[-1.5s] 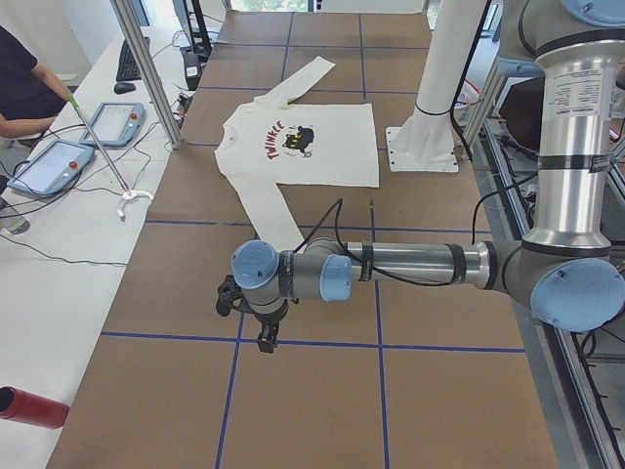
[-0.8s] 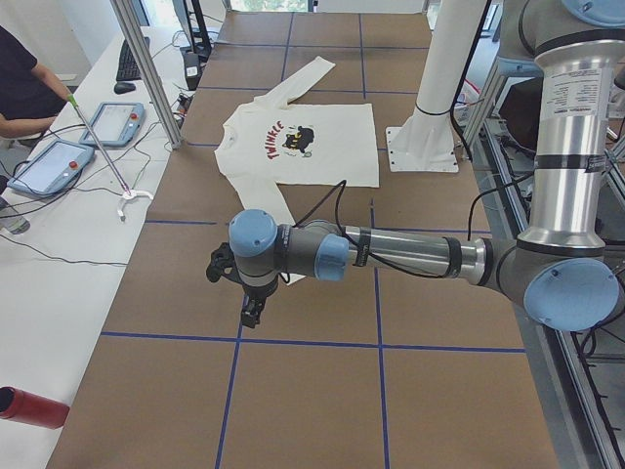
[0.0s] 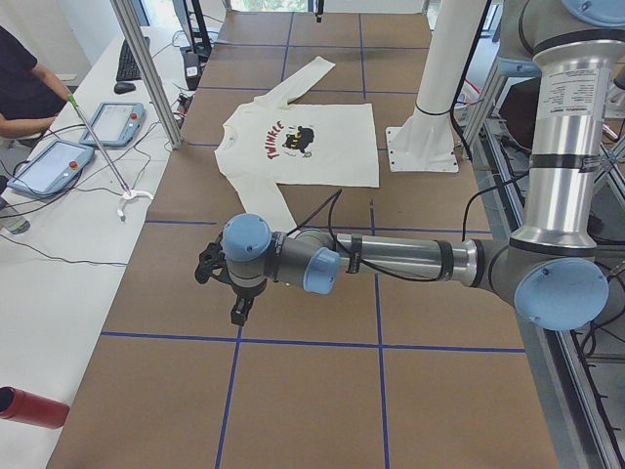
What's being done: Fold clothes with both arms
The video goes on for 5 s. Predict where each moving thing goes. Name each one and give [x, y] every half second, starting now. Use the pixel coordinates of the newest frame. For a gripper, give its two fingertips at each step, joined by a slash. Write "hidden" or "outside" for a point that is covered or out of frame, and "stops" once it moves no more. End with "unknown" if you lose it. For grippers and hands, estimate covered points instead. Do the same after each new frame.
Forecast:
robot's right gripper: [319, 23]/[318, 17] [323, 43]/[321, 35] [324, 59]/[323, 51] [324, 67]/[324, 59] [326, 67]/[326, 58] [327, 66]/[327, 58] [326, 66]/[327, 58] [327, 66]/[327, 60] [325, 65]/[325, 61] [322, 60]/[322, 60] [310, 60]/[310, 60]

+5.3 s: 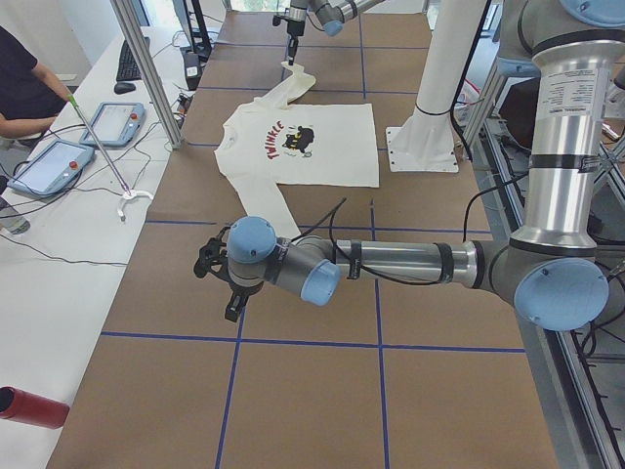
robot's left gripper: [236, 312]/[252, 281] [236, 311]/[252, 280] [238, 313]/[253, 282] [238, 314]/[253, 282] [238, 315]/[253, 283] [238, 315]/[253, 283] [237, 315]/[252, 284] [238, 317]/[252, 285] [251, 290]/[255, 260] [287, 273]/[280, 247] [304, 276]/[295, 253]
robot's right gripper: [291, 66]/[291, 66] [256, 74]/[256, 74] [234, 98]/[235, 98] [246, 127]/[246, 127] [251, 133]/[251, 133] [252, 136]/[252, 136] [261, 155]/[262, 153] [265, 157]/[267, 151] [264, 122]/[269, 113] [281, 78]/[281, 67] [290, 55]/[289, 45]

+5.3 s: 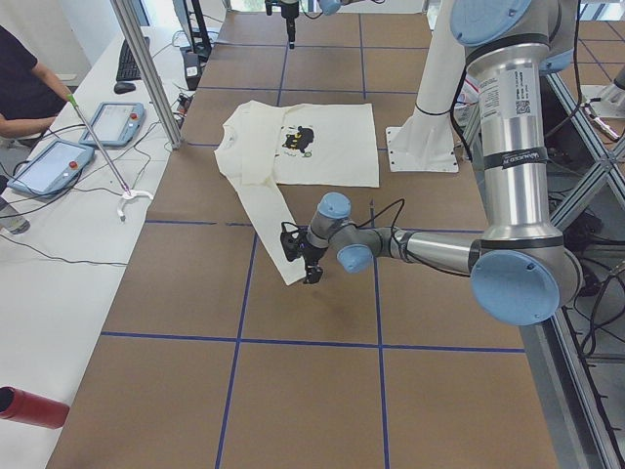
cream long-sleeve printed shirt: [289, 160] [289, 160] [289, 160] [289, 160] [289, 160] [289, 160] [289, 160] [289, 159] [289, 157] [288, 151] [289, 144]
robot's left gripper: [305, 282]/[297, 259] [304, 286]/[297, 265] [303, 285]/[297, 266] [302, 281]/[297, 268] [301, 278]/[298, 270] [301, 277]/[299, 270] [300, 272]/[300, 271] [301, 252]/[301, 252] [285, 220]/[285, 219] [258, 152]/[258, 152] [249, 78]/[249, 77]
robot's right gripper: [293, 49]/[291, 39] [293, 49]/[292, 38] [293, 49]/[292, 38] [293, 49]/[292, 38] [293, 48]/[292, 38] [293, 49]/[292, 38] [293, 48]/[292, 38] [292, 45]/[292, 35] [298, 37]/[298, 27] [306, 30]/[306, 19] [307, 30]/[307, 20]

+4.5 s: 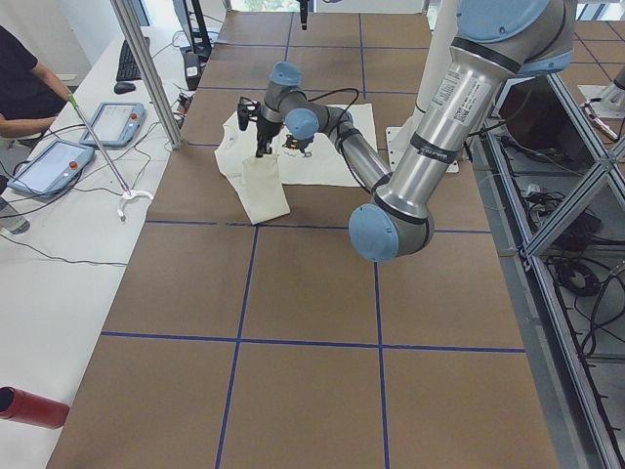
robot's left gripper: [258, 155]/[258, 154] [249, 80]/[249, 79] [258, 73]/[258, 73] [272, 86]/[271, 85] [285, 85]/[282, 69] [289, 101]/[288, 83] [302, 136]/[305, 118] [314, 152]/[320, 133] stops
robot's right gripper: [305, 30]/[306, 19] [307, 30]/[307, 20] [307, 31]/[307, 20] [306, 31]/[306, 21] [303, 32]/[303, 22] [300, 35]/[301, 26] [310, 64]/[313, 56] [343, 98]/[346, 90] [359, 108]/[361, 99] [361, 110]/[364, 101] [363, 110]/[364, 107]

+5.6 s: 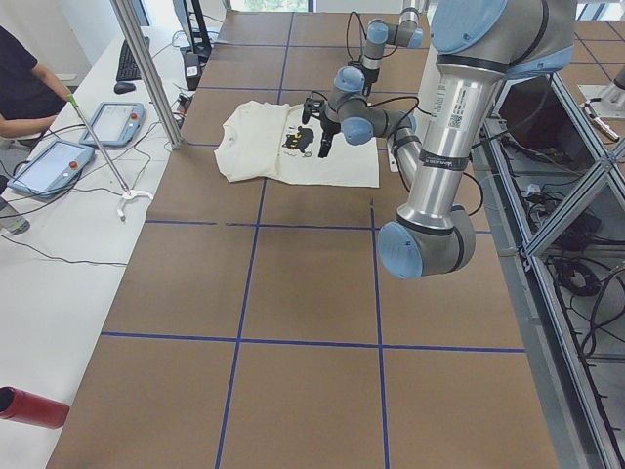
robot's left gripper: [321, 157]/[325, 137] [355, 171]/[350, 151] [368, 183]/[362, 165] [370, 190]/[364, 174] [371, 191]/[366, 178] [375, 191]/[371, 180] [376, 190]/[372, 180] [375, 188]/[372, 181] [374, 187]/[373, 183] [373, 186]/[373, 185] [376, 182]/[376, 181]

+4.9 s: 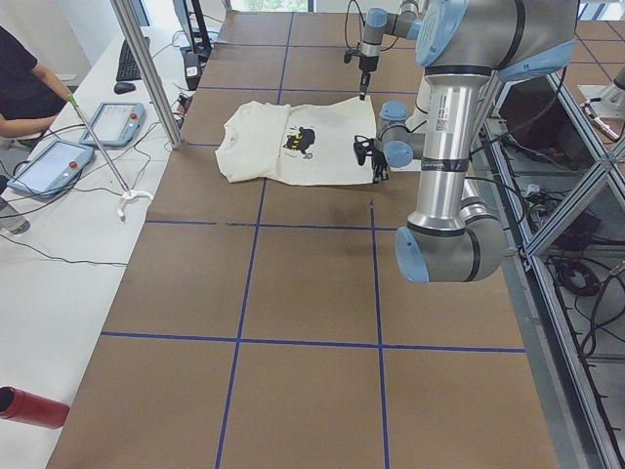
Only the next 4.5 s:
cream long-sleeve printed shirt: [297, 142] [308, 139] [317, 138] [325, 140] [332, 141] [322, 142] [313, 143] [309, 144] stops
robot's left gripper: [375, 183]/[375, 182] [386, 170]/[386, 169] [415, 149]/[415, 148] [423, 140]/[423, 140] [389, 141]/[389, 141] [362, 149]/[362, 148] [327, 151]/[327, 151] [293, 164]/[293, 164] [282, 183]/[282, 183] [281, 177]/[281, 176]
robot's right gripper: [362, 100]/[362, 100] [368, 92]/[368, 92] [391, 69]/[391, 69] [389, 67]/[389, 66] [362, 72]/[362, 72] [333, 70]/[333, 70] [315, 74]/[315, 74] [296, 82]/[296, 82] [283, 88]/[283, 88] [283, 90]/[283, 90]

